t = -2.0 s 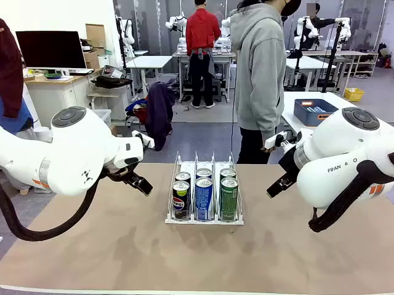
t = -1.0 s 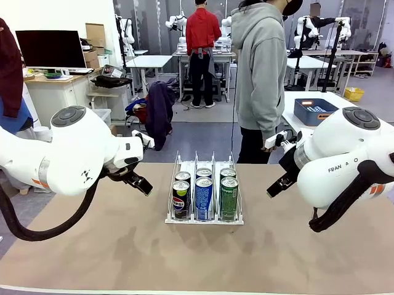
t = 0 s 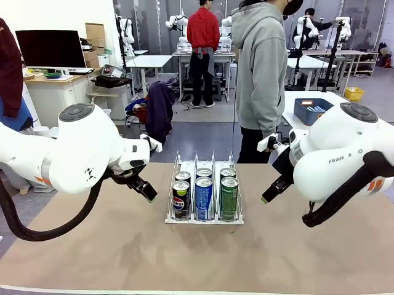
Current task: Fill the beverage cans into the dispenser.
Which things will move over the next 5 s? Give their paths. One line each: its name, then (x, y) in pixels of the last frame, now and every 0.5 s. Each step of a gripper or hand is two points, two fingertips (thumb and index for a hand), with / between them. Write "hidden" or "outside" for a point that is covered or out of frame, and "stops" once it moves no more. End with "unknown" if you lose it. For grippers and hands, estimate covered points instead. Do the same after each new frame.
robot's left gripper: (152, 200)/(134, 186) (141, 189)/(129, 174) (130, 175)/(120, 162) (132, 171)/(124, 161) (116, 113)/(114, 113) (105, 83)/(100, 80) (105, 83)/(99, 79) (106, 77)/(100, 73) (99, 56)/(92, 49) (96, 54)/(89, 47) (95, 53)/(88, 45)
robot's right gripper: (281, 186)/(264, 200) (286, 166)/(274, 180) (297, 163)/(289, 175) (299, 154)/(291, 164) (325, 113)/(324, 115) (352, 74)/(345, 78) (352, 71)/(343, 75) (353, 66)/(345, 71) (364, 47)/(356, 56) (364, 47)/(355, 55) (365, 44)/(356, 52)

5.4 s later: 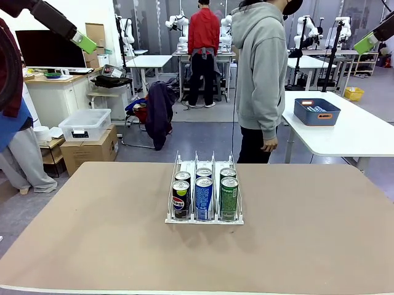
black Pepsi can: (315, 112) (315, 112) (315, 112) (315, 112) (315, 112) (315, 112) hidden hidden hidden (285, 98) (255, 106)
blue plastic basket: (317, 112) (317, 112) (317, 112) (317, 112) (317, 112) (317, 112) (317, 112) (316, 112) (307, 99) (295, 99) (261, 108)
green soda can: (320, 112) (320, 112) (320, 112) (320, 112) (320, 112) (320, 112) hidden hidden hidden (292, 101) (273, 109)
hand on the left: (276, 148)/(272, 151) (276, 148)/(271, 151) (275, 148)/(270, 151) (275, 148)/(270, 151) (276, 148)/(271, 151) (275, 140)/(270, 144) (301, 124)/(299, 129) (325, 111)/(325, 117) (312, 95)/(311, 102) (280, 95)/(278, 101) (235, 100)/(232, 107)
hand on the right: outside outside outside outside outside outside outside outside (298, 82)/(302, 82) (303, 88)/(309, 87) (283, 99)/(290, 99)

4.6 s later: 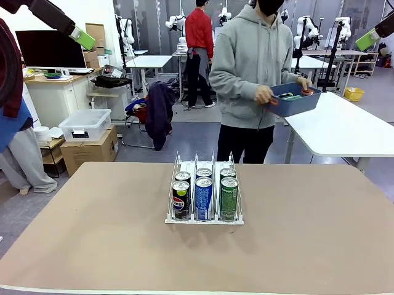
black Pepsi can: (285, 98) (243, 107) (204, 110) (196, 111) (195, 112) (195, 110) (195, 105) (200, 91) (178, 76) (130, 74) (124, 80)
blue plastic basket: (292, 100) (249, 109) (208, 113) (199, 115) (199, 116) (200, 114) (202, 112) (207, 111) (207, 110) (207, 109) (206, 113)
green soda can: (292, 101) (273, 109) hidden hidden hidden hidden hidden hidden hidden (202, 106) (200, 110)
hand on the left: (273, 95)/(270, 101) (222, 100)/(218, 106) (176, 100)/(170, 105) (166, 102)/(159, 107) (170, 104)/(164, 108) (183, 102)/(179, 106) (194, 98)/(193, 103) (196, 87)/(203, 95) (174, 76)/(182, 82) (141, 72)/(138, 88) (134, 75)/(130, 96)
hand on the right: (305, 90)/(310, 88) (274, 101)/(281, 102) (241, 104)/(247, 109) (233, 106)/(240, 111) (232, 105)/(239, 110) (233, 99)/(240, 107) (235, 94)/(241, 104) (238, 96)/(245, 105) (238, 95)/(246, 105) (236, 94)/(246, 104) (234, 96)/(244, 106)

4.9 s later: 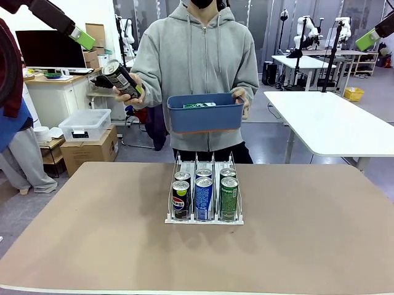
black Pepsi can: (124, 80) (124, 80) (129, 81) stops
blue plastic basket: (206, 113) (210, 114) (214, 114) stops
green soda can: (199, 109) (204, 110) (209, 110) stops
hand on the left: (134, 75)/(130, 96) (135, 74)/(132, 96) (140, 75)/(136, 98) stops
hand on the right: (233, 96)/(243, 105) (239, 97)/(249, 108) (244, 98)/(253, 109) stops
robot's left gripper: (93, 46)/(85, 39) (93, 46)/(85, 39) (93, 46)/(85, 39) (93, 46)/(85, 39) (93, 46)/(85, 39) (93, 46)/(85, 39) (92, 46)/(85, 39) (95, 46)/(87, 39) (117, 60)/(105, 49) (125, 71)/(111, 59) (130, 75)/(116, 64)

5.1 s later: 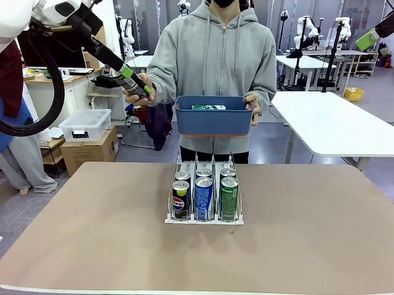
robot's left gripper: (130, 76)/(116, 65) (132, 79)/(118, 69) (132, 81)/(117, 71) (132, 85)/(120, 76) (131, 84)/(124, 79) (130, 84)/(121, 78) stops

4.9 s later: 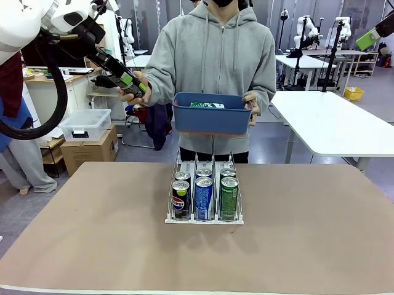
black Pepsi can: (127, 81) (127, 82) (127, 82) (128, 82) (128, 82) (128, 82) (128, 82) (130, 93) (132, 112) (134, 130) (138, 146)
blue plastic basket: (212, 114) (206, 113) (205, 111) (215, 110) stops
green soda can: (207, 109) (201, 108) (201, 106) (211, 105) stops
hand on the left: (136, 73)/(133, 96) (160, 91)/(162, 112) (170, 96)/(172, 118) (181, 94)/(178, 117) (187, 93)/(182, 116) stops
hand on the right: (243, 99)/(252, 110) (236, 99)/(245, 110) (236, 97)/(244, 108) (246, 94)/(253, 107) stops
robot's left gripper: (130, 82)/(120, 76) (130, 82)/(120, 76) (130, 82)/(120, 76) (130, 82)/(120, 76) (130, 82)/(120, 76) (130, 82)/(120, 76) (130, 82)/(120, 76) (132, 90)/(121, 84) (137, 122)/(124, 116) (141, 137)/(129, 130) (142, 139)/(130, 133)

